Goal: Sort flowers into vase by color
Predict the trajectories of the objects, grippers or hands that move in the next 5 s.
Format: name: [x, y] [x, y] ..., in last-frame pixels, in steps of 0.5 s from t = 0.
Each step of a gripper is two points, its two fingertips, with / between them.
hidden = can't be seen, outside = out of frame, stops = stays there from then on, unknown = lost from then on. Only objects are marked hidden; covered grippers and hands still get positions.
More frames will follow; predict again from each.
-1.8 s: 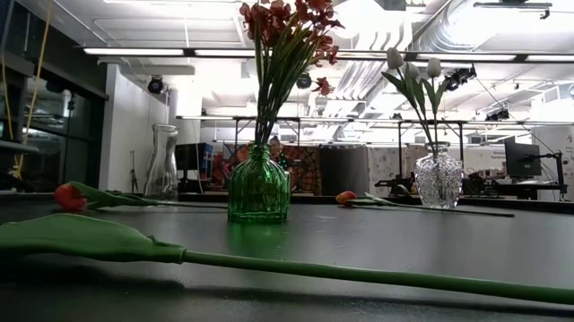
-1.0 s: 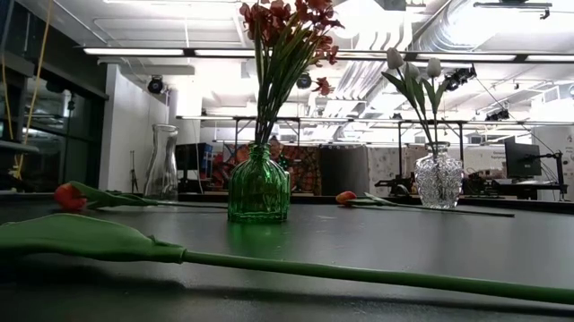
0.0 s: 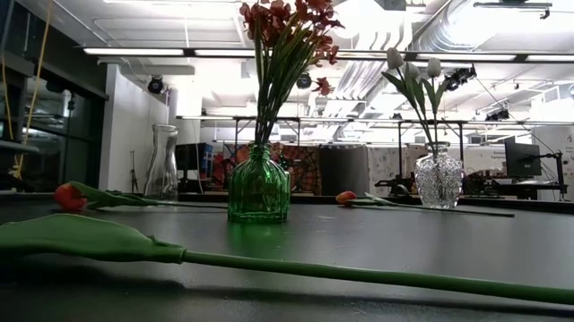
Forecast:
green ribbed glass vase: [259, 188] [259, 188] [259, 188] [262, 188] [266, 189] [270, 189] [273, 189] [276, 189] stops
bunch of small red flowers: [283, 67] [283, 67] [283, 67] [277, 67] [269, 67] [265, 68] [262, 68] [259, 69] [260, 70] [262, 70] [266, 70]
left gripper: outside outside outside outside outside outside outside outside [156, 13]/[126, 38] [191, 16]/[164, 32] [228, 22]/[207, 29]
right gripper: outside outside outside outside [231, 36]/[240, 43] [232, 43]/[241, 50] [234, 52]/[243, 58] [235, 59]/[244, 65] [236, 61]/[244, 67] [234, 57]/[244, 68] [231, 51]/[244, 69]

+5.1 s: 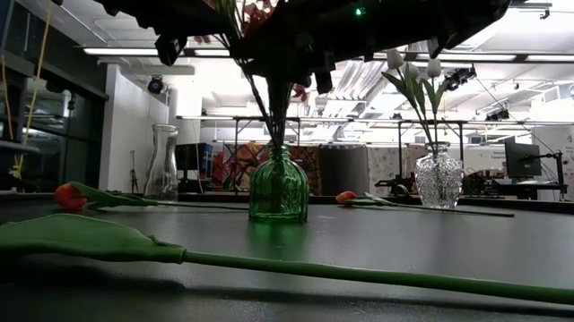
green ribbed glass vase: [279, 189] [273, 188] [268, 187] [266, 187] [266, 187] [267, 186] stops
bunch of small red flowers: [266, 70] [269, 68] [271, 67] [275, 64] [279, 64] [283, 63] [283, 63] [282, 64] [281, 64] [280, 64] [272, 64]
left gripper: [235, 23]/[215, 29] [237, 24]/[221, 28] [238, 24]/[227, 27] [235, 17]/[228, 21] [246, 13]/[240, 16] [269, 6]/[263, 9] [279, 1]/[273, 3] [280, 2]/[274, 4] [280, 2]/[274, 4] [280, 2]/[274, 4] outside
right gripper: [231, 50]/[244, 69] [231, 33]/[241, 53] [231, 16]/[239, 37] [237, 2]/[242, 22] outside outside outside [272, 60]/[274, 79] [264, 62]/[265, 75] [219, 70]/[223, 80] [243, 53]/[247, 62]

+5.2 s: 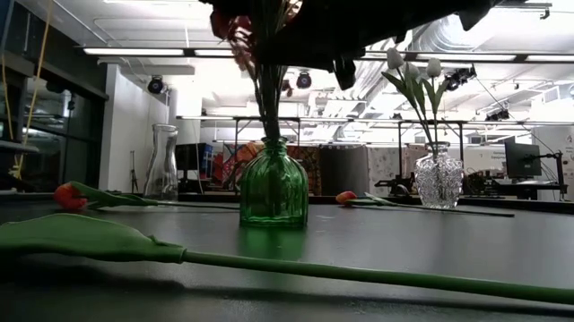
right gripper: [255, 50]/[258, 60] [256, 54]/[259, 63] [249, 38]/[253, 45] [247, 29]/[252, 36] [250, 29]/[260, 53] [247, 25]/[260, 56] [237, 30]/[247, 57] [229, 37]/[241, 60] [230, 41]/[238, 55] [229, 39]/[236, 51] [230, 24]/[236, 34]

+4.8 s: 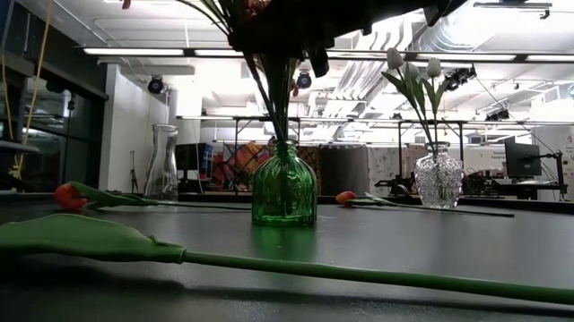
bunch of small red flowers: [264, 64] [274, 63] stops
right gripper: [228, 38]/[235, 48] [233, 3]/[238, 12] [264, 14]/[267, 26] [270, 19]/[273, 31] [268, 17]/[270, 28] [266, 21]/[269, 31] [261, 36]/[265, 47] [256, 67]/[261, 76] [256, 74]/[262, 83] [282, 47]/[289, 67] [315, 13]/[324, 46]

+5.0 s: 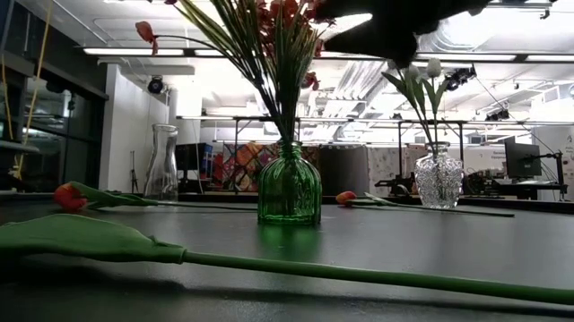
green ribbed glass vase: [290, 188] [290, 188] [291, 188] [293, 188] [296, 188] [299, 188] [300, 188] [303, 188] [309, 188] stops
bunch of small red flowers: [272, 65] [272, 65] [275, 65] [279, 65] [282, 65] [283, 65] [283, 65] [286, 66] [287, 66] [284, 66] [282, 67]
left gripper: outside [113, 88]/[113, 104] [173, 89]/[172, 101] [234, 90]/[232, 99] [274, 90]/[271, 96] [280, 92]/[277, 98] [281, 102]/[278, 108] [280, 106]/[276, 113] [257, 118]/[253, 125] [212, 132]/[209, 139] [190, 132]/[186, 139]
right gripper: [315, 13]/[324, 46] [345, 66]/[347, 75] [336, 99]/[338, 106] [326, 131]/[328, 136] [317, 147]/[320, 152] [299, 105]/[302, 112] [267, 38]/[270, 49] [266, 60]/[269, 67] [286, 59]/[289, 67] [285, 66]/[294, 77] [272, 78]/[291, 94]

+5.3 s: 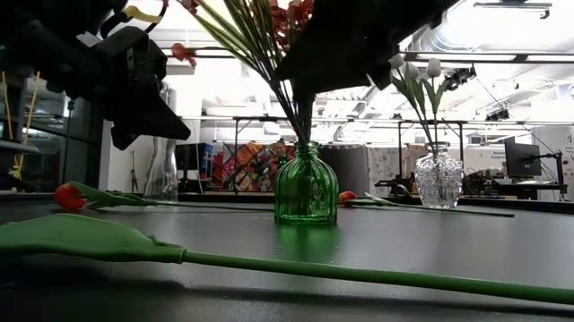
green ribbed glass vase: [307, 188] [305, 188] [298, 187] [273, 183] [279, 184] [286, 186] [291, 187] stops
left gripper: [190, 132]/[187, 139] [191, 132]/[187, 139] [191, 133]/[187, 139] [191, 133]/[187, 139] [190, 133]/[186, 139] [189, 133]/[185, 138] [187, 126]/[183, 132] [156, 104]/[152, 107] [171, 148]/[166, 157] [145, 148]/[147, 151] [109, 131]/[144, 135]
right gripper: [273, 75]/[292, 94] [264, 68]/[282, 85] [259, 57]/[269, 69] [265, 47]/[271, 57] [263, 50]/[271, 63] [260, 53]/[272, 68] [262, 49]/[279, 71] outside outside outside outside

